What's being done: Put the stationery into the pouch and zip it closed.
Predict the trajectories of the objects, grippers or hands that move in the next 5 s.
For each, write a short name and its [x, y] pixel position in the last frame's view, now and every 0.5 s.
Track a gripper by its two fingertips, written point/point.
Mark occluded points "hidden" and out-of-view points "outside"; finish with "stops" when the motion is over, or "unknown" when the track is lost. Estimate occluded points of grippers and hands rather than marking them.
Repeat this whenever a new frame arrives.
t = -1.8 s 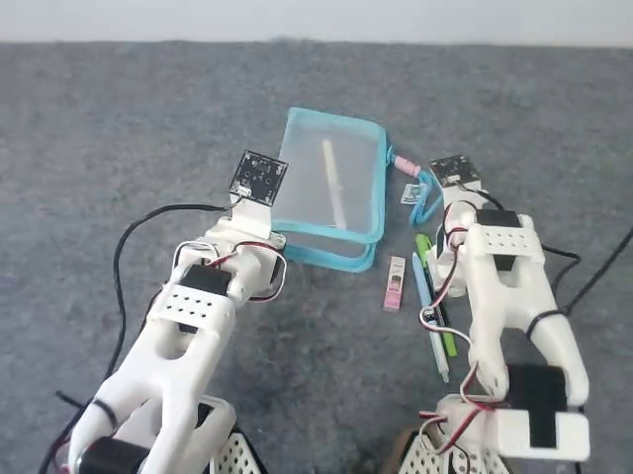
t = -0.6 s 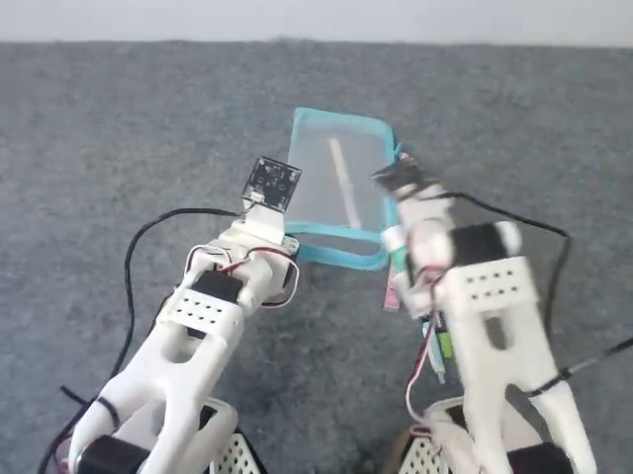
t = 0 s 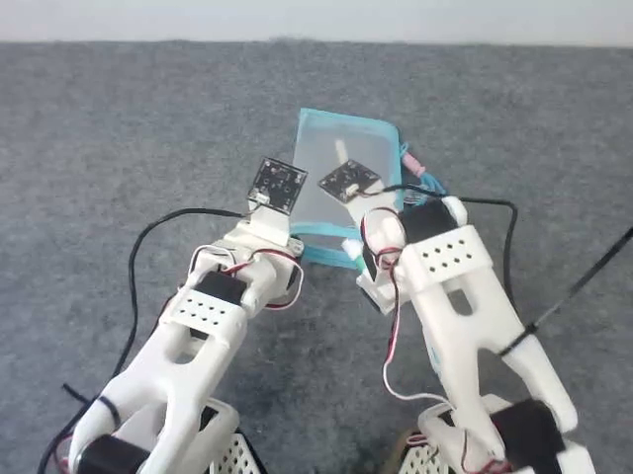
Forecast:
blue mesh zip pouch: [346, 186] [354, 187] [347, 183] [342, 184] [327, 184] stops
green and white glue stick: [367, 270] [347, 217] hidden [346, 198] [340, 195] stops
green and black marker: hidden hidden [432, 296] [432, 296] [432, 296] [428, 298] [428, 298] [465, 280] [501, 261] [506, 250] [511, 238]
light blue pen: [426, 318] hidden hidden [426, 318] [426, 318] [422, 318] [422, 314] [447, 287] [472, 261] stops
left gripper: [283, 231]/[290, 235] [295, 234]/[302, 238] [293, 233]/[300, 237] [279, 229]/[286, 233] [262, 225]/[269, 229] stops
right gripper: [365, 285]/[384, 276] [349, 244]/[367, 235] [350, 230]/[372, 223] [367, 229]/[395, 221] [410, 292]/[435, 286] [404, 305]/[429, 297] [414, 301]/[438, 293] [449, 279]/[474, 276] [484, 258]/[510, 260] [493, 254]/[515, 255] [502, 250]/[520, 251]

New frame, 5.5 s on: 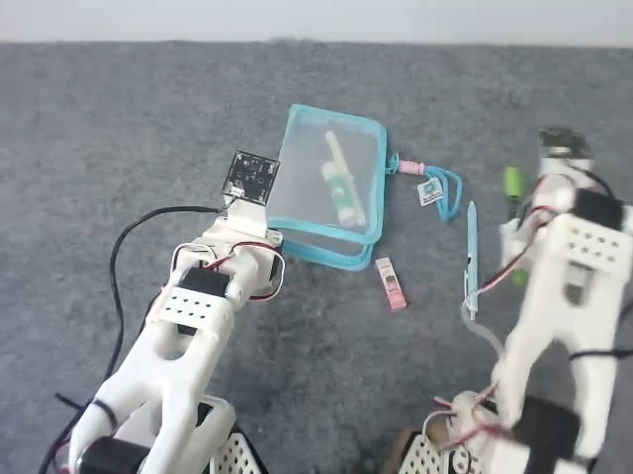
blue mesh zip pouch: [327, 184] [327, 184] [327, 184] [328, 183] [329, 180] [330, 180] [333, 182] [339, 183] [328, 181] [311, 181] [311, 181]
green and white glue stick: [340, 195] [340, 195] [340, 195] [340, 195] hidden hidden [336, 173] [325, 159] [312, 138] stops
green and black marker: [516, 227] [417, 250] [368, 278] [361, 252] [355, 223] [348, 205] [339, 202] [331, 187] [321, 169] [315, 169] [315, 169]
left gripper: [262, 225]/[269, 229] [262, 225]/[269, 229] [262, 225]/[269, 229] [267, 226]/[274, 230] [279, 229]/[286, 233] [283, 229]/[290, 233] [282, 229]/[289, 233] [286, 229]/[293, 233] [267, 222]/[274, 226] [242, 215]/[249, 219] [242, 215]/[249, 219]
right gripper: [511, 247]/[524, 247] [425, 275]/[437, 269] [379, 297]/[388, 288] [363, 267]/[375, 258] [354, 235]/[370, 227] [356, 206]/[377, 200] [386, 215]/[411, 211] [413, 258]/[437, 254] [410, 274]/[435, 269] [442, 262]/[467, 260] [478, 246]/[504, 249]

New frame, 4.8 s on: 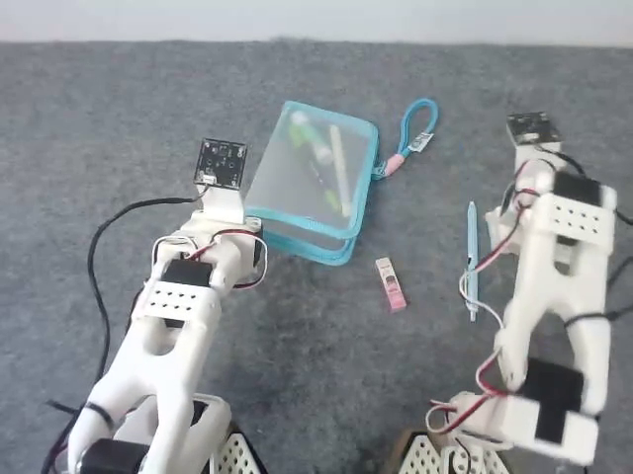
blue mesh zip pouch: [311, 181] [311, 181] [311, 181] [325, 182] [344, 184] [355, 186] stops
green and white glue stick: [312, 137] [312, 137] [312, 137] [320, 138] [332, 139] [338, 140] stops
green and black marker: [315, 169] [315, 169] [315, 169] [327, 170] [341, 170] [350, 171] stops
light blue pen: [472, 261] [472, 261] [474, 259] [454, 266] [429, 274] [413, 283] [411, 291] [407, 293] [401, 287] [401, 311] [398, 283]
cream white pen: [340, 171] [340, 171] [340, 171] [351, 170] [365, 169] [374, 169] stops
left gripper: [242, 215]/[249, 219] [242, 215]/[249, 219] [242, 215]/[249, 219] [260, 221]/[267, 225] [282, 229]/[289, 233] [296, 233]/[303, 237] stops
right gripper: [491, 235]/[516, 239] [460, 263]/[485, 265] [468, 268]/[483, 268] [451, 276]/[463, 274] [427, 285]/[438, 280] [413, 295]/[423, 288] [414, 306]/[424, 298] [414, 312]/[424, 304] [412, 311]/[422, 303] [409, 327]/[418, 318] [394, 289]/[405, 281]

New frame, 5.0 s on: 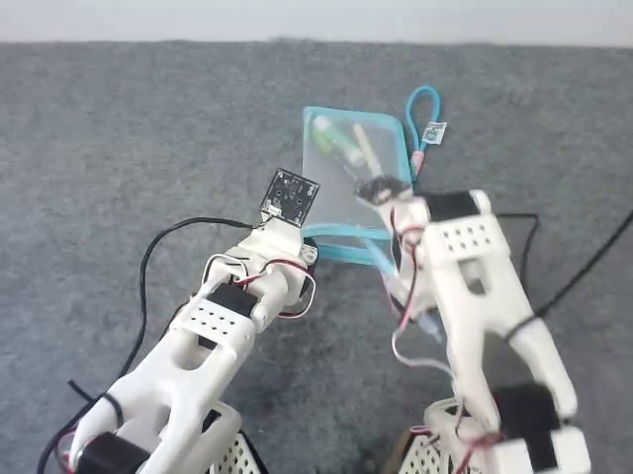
blue mesh zip pouch: [357, 186] [356, 185] [345, 177] [345, 177] [349, 179] [351, 179] [351, 179] [351, 179] [351, 179] [351, 179] [341, 174]
green and white glue stick: [338, 140] [337, 140] [315, 136] [313, 135] [317, 135] [318, 135] [318, 135] [318, 135] [318, 135] [318, 135] [309, 133]
green and black marker: [350, 171] [349, 171] [332, 163] [331, 163] [335, 165] [336, 165] [336, 165] [336, 165] [336, 165] [336, 165] [327, 161]
light blue pen: [398, 283] [386, 237] [359, 224] [357, 223] [359, 225] [360, 226] [359, 225] [358, 224] [358, 223] [358, 221] [349, 209]
cream white pen: [375, 169] hidden hidden hidden [359, 160] [360, 160] [360, 160] [360, 160] [360, 160] [360, 160] hidden
right gripper: [394, 289]/[405, 281] [383, 245]/[395, 239] [356, 236]/[368, 230] [354, 228]/[373, 221] [362, 238]/[383, 230] [374, 283]/[393, 274] [368, 268]/[386, 259] [362, 253]/[379, 245] [363, 251]/[379, 243] [365, 253]/[380, 245] [357, 228]/[370, 221]

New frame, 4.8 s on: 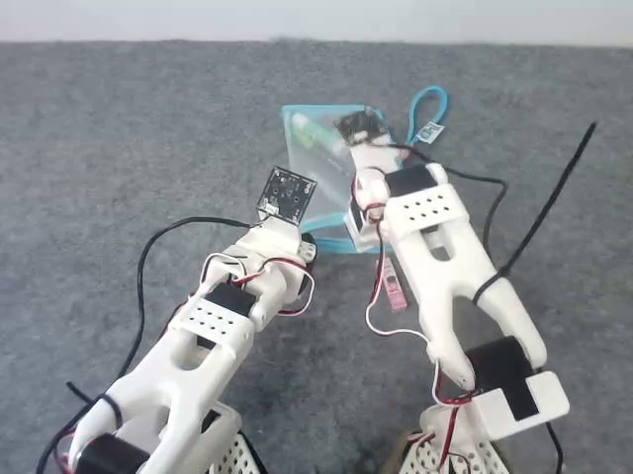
blue mesh zip pouch: [351, 179] [326, 168] [329, 170] [331, 173] [335, 174] [338, 174] stops
green and white glue stick: [318, 135] [294, 130] [297, 131] [301, 132] [304, 133] stops
green and black marker: [336, 165] [313, 155] [315, 158] [318, 160] [321, 162] stops
light blue pen: [356, 215] [337, 200] [339, 202] [340, 204] [341, 206] [340, 207] [340, 207] [341, 201] [344, 194] stops
cream white pen: hidden [339, 151] hidden hidden hidden [350, 156] stops
right gripper: [363, 236]/[377, 228] [347, 216]/[361, 209] [345, 223]/[361, 215] [344, 229]/[361, 221] [347, 230]/[366, 222] [366, 243]/[387, 234] [364, 262]/[385, 253] [349, 256]/[370, 245] [347, 240]/[368, 229] [366, 249]/[387, 240] [376, 279]/[400, 270]

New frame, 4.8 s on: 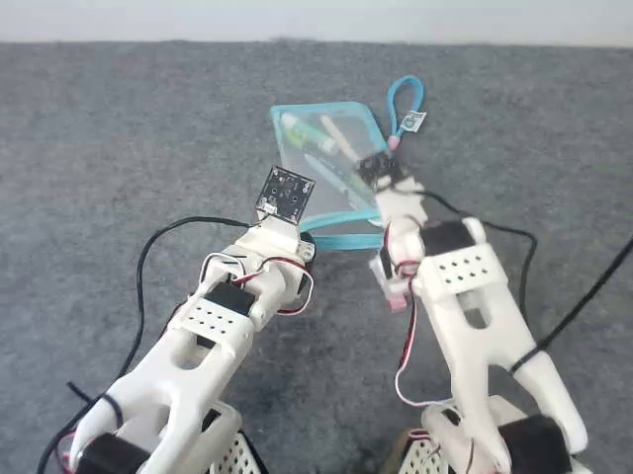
blue mesh zip pouch: [340, 175] [340, 175] [340, 175] [340, 176] [339, 178] [336, 176] [332, 173] [327, 171] [317, 169] [308, 167] [322, 175]
green and white glue stick: [309, 133] [309, 133] [309, 133] [309, 133] [309, 135] [304, 134] [297, 133] [290, 132] [281, 130] [272, 128] [282, 134]
green and black marker: [326, 162] [326, 162] [326, 162] [326, 163] [326, 165] [322, 163] [316, 160] [310, 158] [300, 157] [291, 156] [303, 162]
light blue pen: [347, 194] [347, 194] [347, 194] [347, 195] [347, 196] [343, 194] [338, 191] [332, 188] [323, 187] [315, 187] [327, 192]
small pink box: [391, 283] hidden hidden hidden [404, 279] hidden hidden hidden hidden [323, 209] [332, 213]
cream white pen: [351, 156] [351, 156] [351, 156] [351, 157] [351, 158] hidden hidden hidden hidden [316, 149] [329, 155]
left gripper: [294, 230]/[301, 234] [294, 230]/[301, 234] [294, 230]/[301, 234] [294, 231]/[301, 235] [294, 233]/[301, 237] [293, 233]/[300, 237] [292, 232]/[299, 236] [292, 232]/[299, 236] [282, 228]/[289, 232] [272, 224]/[279, 228] [289, 233]/[296, 237]
right gripper: [377, 275]/[400, 266] [376, 285]/[400, 275] [375, 295]/[400, 285] [383, 297]/[401, 289] [397, 294]/[414, 286] [381, 274]/[398, 266] [359, 250]/[376, 243] [337, 227]/[354, 219] [340, 209]/[362, 201] [342, 191]/[370, 183] [389, 236]/[418, 229]

